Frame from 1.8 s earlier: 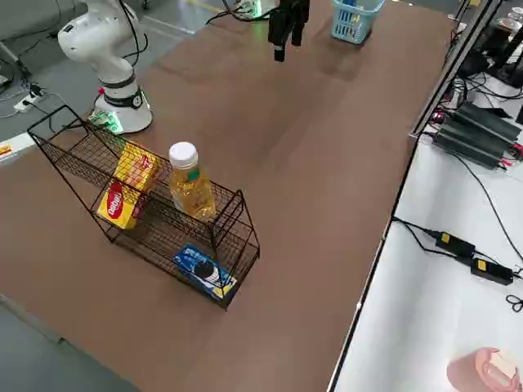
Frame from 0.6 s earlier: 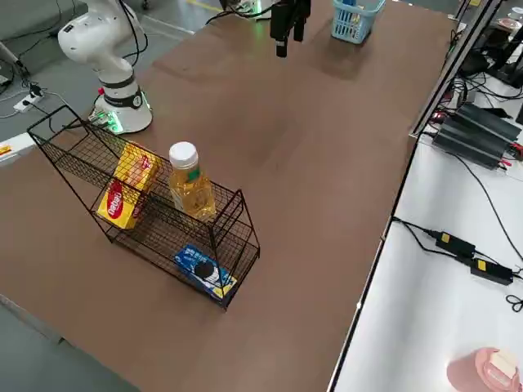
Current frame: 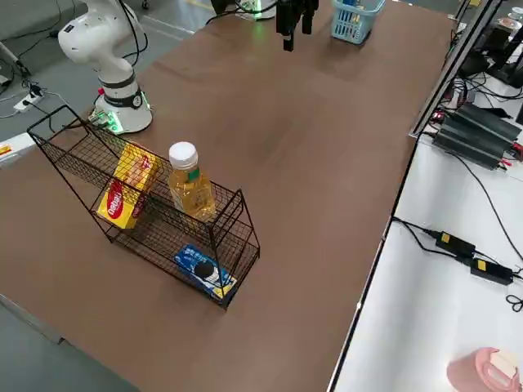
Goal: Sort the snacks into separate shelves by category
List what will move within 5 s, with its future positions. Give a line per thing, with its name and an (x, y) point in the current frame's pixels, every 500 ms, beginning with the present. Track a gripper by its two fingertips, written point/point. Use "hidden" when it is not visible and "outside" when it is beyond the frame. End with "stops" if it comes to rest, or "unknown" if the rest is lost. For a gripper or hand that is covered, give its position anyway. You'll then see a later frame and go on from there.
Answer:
blue Oreo box: (346, 13) (346, 13) (348, 11) (349, 9) (347, 10) (341, 16) (335, 22) (316, 41) (294, 65) (286, 74) (282, 80)
robot's left gripper: outside outside (348, 1)/outside (350, 0)/outside outside outside (347, 3)/outside (322, 29)/(313, 22) (299, 55)/(289, 49) (291, 66)/(281, 60) (289, 71)/(277, 65)
robot's right gripper: (288, 49)/(305, 34) (291, 51)/(308, 35) (286, 59)/(303, 43) (286, 59)/(302, 43) (285, 60)/(300, 44) (283, 60)/(299, 45) (278, 64)/(293, 48) (276, 66)/(289, 50) (280, 72)/(293, 55) (284, 73)/(295, 56) (285, 75)/(295, 58)

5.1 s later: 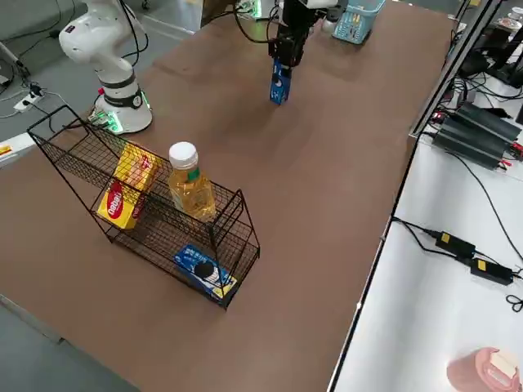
blue Oreo box: (281, 81) (281, 81) (281, 81) (281, 81) (281, 81) (281, 81) (281, 81) (281, 81) (281, 81) (281, 81) (269, 106)
robot's left gripper: (290, 71)/(277, 66) (299, 59)/(280, 52) (325, 21)/(307, 13) (351, 3)/outside outside outside outside outside (366, 8)/(353, 6) (364, 14)/(350, 11) (362, 19)/(350, 17)
robot's right gripper: (285, 75)/(296, 58) (290, 73)/(307, 59) (290, 64)/(306, 53) (293, 47)/(307, 37) (293, 48)/(307, 37) (281, 55)/(294, 45) (275, 59)/(287, 49) (274, 64)/(285, 54) (275, 67)/(285, 58) (274, 73)/(283, 65) (274, 82)/(279, 78)

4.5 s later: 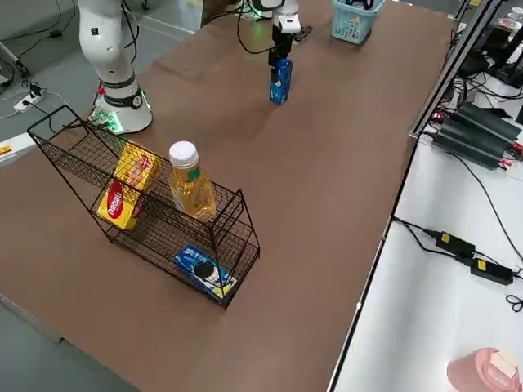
blue Oreo box: (281, 81) (269, 106) (256, 130) (242, 154) (220, 173) (199, 192) (175, 212) (172, 221) (176, 227) (180, 229) (183, 232)
yellow Nabati wafer pack: (357, 18) (357, 18) (357, 18) (357, 18) (357, 18) (357, 18) (358, 8) hidden hidden (339, 2) (326, 27)
robot's left gripper: (364, 14)/(350, 11) (362, 19)/(350, 17) (363, 17)/(351, 15) (363, 20)/(351, 18) (360, 21)/(354, 20) (361, 20)/(356, 19) (364, 7)/(359, 6) outside outside outside (334, 23)/(328, 21)
robot's right gripper: (274, 73)/(283, 65) (274, 82)/(279, 78) (267, 105)/(271, 107) (243, 137)/(245, 139) (221, 149)/(223, 152) (200, 172)/(203, 174) (173, 193)/(178, 194) (171, 195)/(176, 196) (172, 191)/(182, 194) (182, 189)/(194, 191) (198, 184)/(209, 186)

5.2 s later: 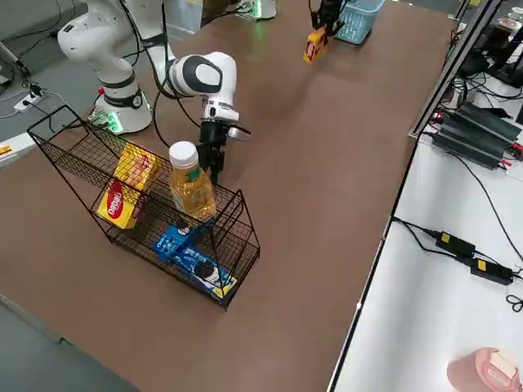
yellow Nabati wafer pack: (317, 43) (304, 65) (290, 87) (287, 93) stops
robot's left gripper: (325, 43)/(318, 41) (305, 72)/(299, 70) (299, 85)/(293, 82) (299, 91)/(290, 87) (309, 88)/(291, 82) (340, 63)/(320, 59) (381, 18)/(361, 12) outside outside outside outside
robot's right gripper: (203, 184)/(215, 183) (218, 177)/(235, 171) (234, 166)/(255, 158) (246, 151)/(271, 144) (251, 141)/(277, 138) (260, 113)/(285, 112) (266, 108)/(289, 105) (272, 111)/(292, 110) (271, 106)/(290, 107) (271, 90)/(291, 93) (267, 104)/(286, 108)

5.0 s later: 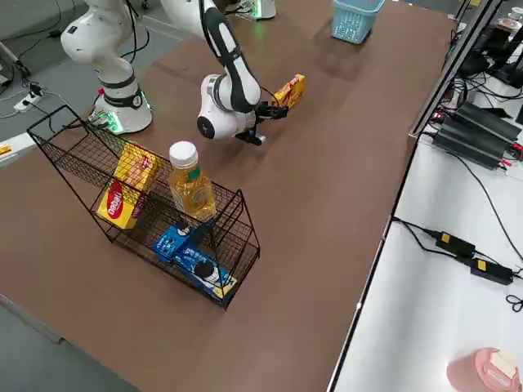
yellow Nabati wafer pack: (288, 96) (288, 96) (288, 96) (288, 96) (289, 96) (291, 97) (293, 99) (292, 102) (280, 112) (268, 121) (250, 129)
robot's right gripper: (267, 104)/(286, 108) (267, 106)/(285, 111) (268, 107)/(285, 112) (270, 105)/(288, 110) (273, 105)/(291, 109) (279, 107)/(288, 109) (284, 107)/(289, 108) (286, 106)/(291, 104) (278, 104)/(285, 101) (269, 101)/(276, 98) (253, 92)/(260, 90)

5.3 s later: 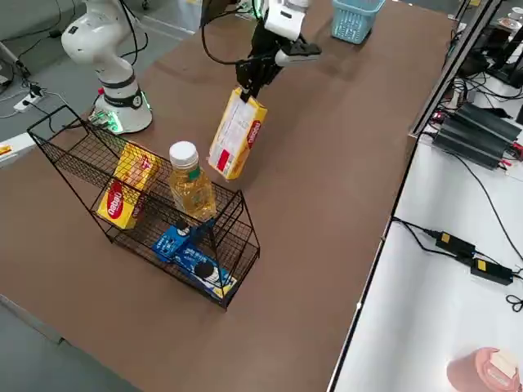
yellow Nabati wafer pack: (237, 134) (232, 138) (228, 147) (223, 162) (218, 175) (212, 187) (207, 198) (203, 207) (202, 215) (200, 223) (200, 223)
robot's right gripper: (244, 100)/(250, 99) (239, 101)/(244, 100) (233, 103)/(238, 102) (227, 120)/(231, 119) (223, 137)/(227, 136) (217, 154)/(222, 152) (214, 160)/(218, 158) (211, 162)/(222, 158) (219, 156)/(234, 150) (247, 133)/(272, 123) (277, 109)/(296, 99)

